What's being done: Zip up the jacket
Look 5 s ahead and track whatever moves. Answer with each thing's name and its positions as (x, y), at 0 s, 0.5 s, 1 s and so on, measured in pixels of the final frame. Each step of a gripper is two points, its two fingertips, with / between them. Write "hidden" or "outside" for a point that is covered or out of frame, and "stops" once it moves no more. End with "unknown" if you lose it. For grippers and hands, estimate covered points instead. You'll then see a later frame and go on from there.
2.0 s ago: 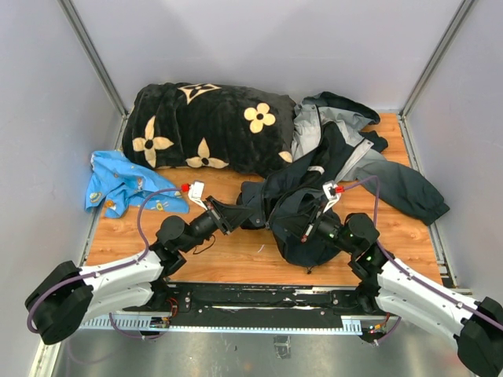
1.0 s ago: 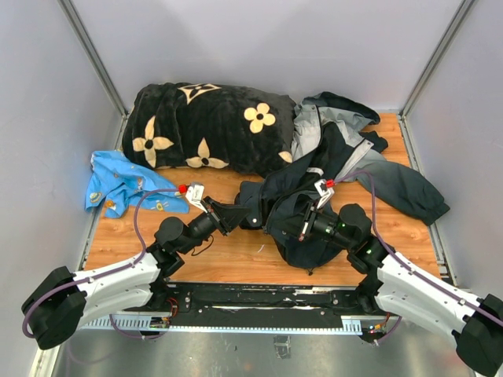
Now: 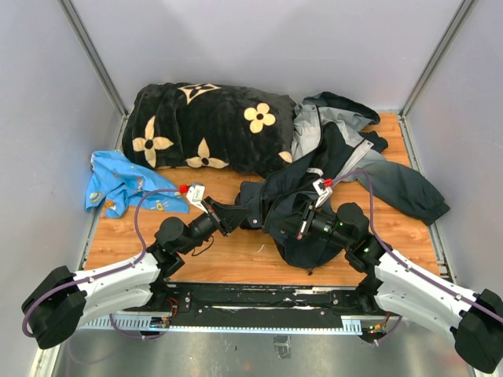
robot's left gripper: (251, 208)/(251, 208) (250, 207)/(250, 207) (250, 207)/(250, 207) (251, 208)/(251, 208) (251, 209)/(251, 209) (251, 212)/(251, 212) (253, 215)/(253, 215) (251, 219)/(252, 220) (246, 228)/(252, 225) (249, 228)/(252, 226) (253, 230)/(253, 229)
robot's right gripper: (273, 222)/(273, 222) (274, 223)/(274, 223) (274, 222)/(274, 222) (274, 221)/(274, 221) (274, 218)/(274, 218) (273, 221)/(273, 221) (272, 219)/(272, 219) (268, 217)/(268, 217) (266, 220)/(266, 220) (262, 223)/(262, 223) (262, 224)/(262, 224)

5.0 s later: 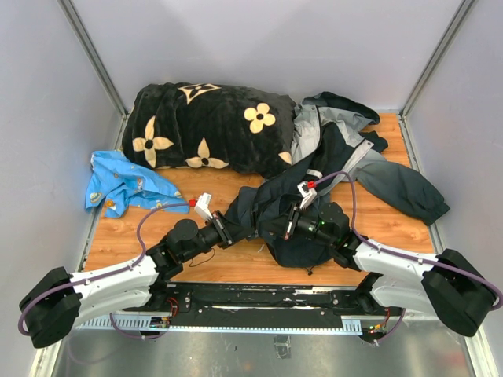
robot's left gripper: (253, 230)/(253, 230) (260, 231)/(260, 231) (259, 231)/(260, 231) (260, 232)/(260, 232) (263, 239)/(264, 239) (263, 239)/(264, 239) (263, 247)/(263, 248) (263, 250)/(263, 250) stops
robot's right gripper: (262, 224)/(262, 224) (265, 222)/(265, 222) (267, 222)/(267, 222) (266, 221)/(266, 221) (266, 222)/(266, 222) (267, 222)/(267, 222) (278, 219)/(286, 209) (272, 262)/(274, 240) (266, 263)/(267, 246) (266, 251)/(268, 242) (267, 253)/(269, 244)

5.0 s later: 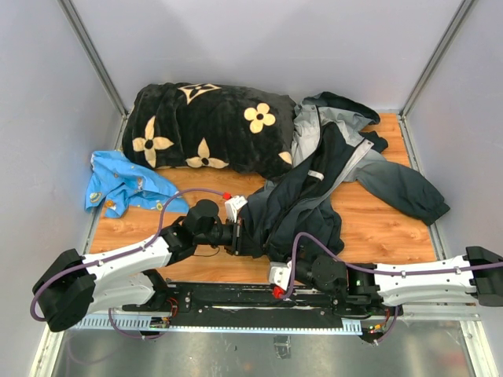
robot's left gripper: (262, 252)/(262, 252) (262, 252)/(262, 252) (261, 252)/(261, 253) (260, 253)/(260, 253) (256, 251)/(256, 251) (241, 244)/(246, 245) (217, 240)/(225, 236) (218, 240)/(224, 236) (224, 233)/(226, 230) (225, 228)/(226, 228) (223, 226)/(223, 226)
robot's right gripper: (267, 253)/(269, 244) (264, 253)/(264, 249) (263, 252)/(263, 251) (263, 247)/(263, 247) (261, 239)/(261, 239) (252, 239)/(252, 239) (236, 236)/(236, 236) (228, 232)/(228, 232) (228, 231)/(228, 231) (230, 231)/(230, 230) (258, 202)/(258, 202)

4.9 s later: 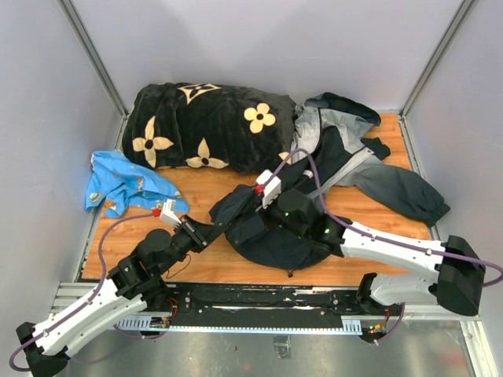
grey gradient jacket: (326, 188) (326, 189) (327, 189) (328, 189) (328, 189) (328, 189) (327, 190) (324, 191) (311, 184) (314, 192) (302, 188)
robot's left gripper: (224, 226)/(224, 226) (226, 223)/(226, 223) (232, 225)/(233, 225) (236, 224)/(236, 224) (237, 224)/(237, 224) (237, 224)/(237, 224) (231, 228)/(231, 228) (216, 219)/(216, 219) (208, 157)/(209, 157) (198, 200)/(198, 200) (184, 185)/(184, 185)
robot's right gripper: (253, 207)/(253, 207) (248, 213)/(250, 210) (242, 227)/(246, 218) (245, 221)/(247, 212) (244, 222)/(245, 218) (244, 221)/(244, 221) (258, 212)/(258, 212) (279, 198)/(279, 198) (295, 147)/(295, 147) (295, 189)/(295, 189) (323, 167)/(323, 167)

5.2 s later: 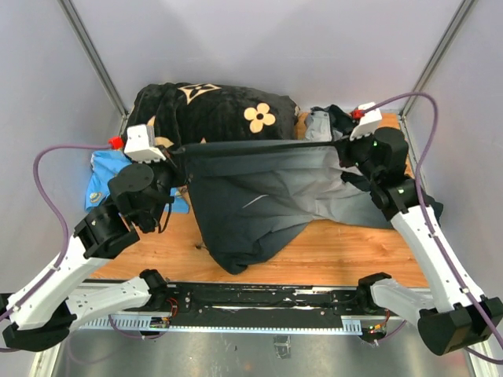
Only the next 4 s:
grey gradient jacket: (296, 186) (292, 199) (290, 203) (286, 204) (300, 208) (303, 214) stops
robot's left gripper: (181, 151)/(181, 151) (172, 172)/(172, 171) (165, 180)/(166, 180) (155, 158)/(155, 158) (160, 164)/(161, 164) (169, 195)/(169, 195) (149, 190)/(159, 185) (105, 191)/(132, 183) (130, 198)/(158, 193)
robot's right gripper: (337, 142)/(337, 142) (339, 169)/(339, 169) (352, 172)/(352, 172) (382, 161)/(382, 161) (397, 167)/(397, 167) (392, 187)/(392, 187) (388, 177)/(400, 182) (374, 185)/(410, 185) (376, 208)/(412, 212)

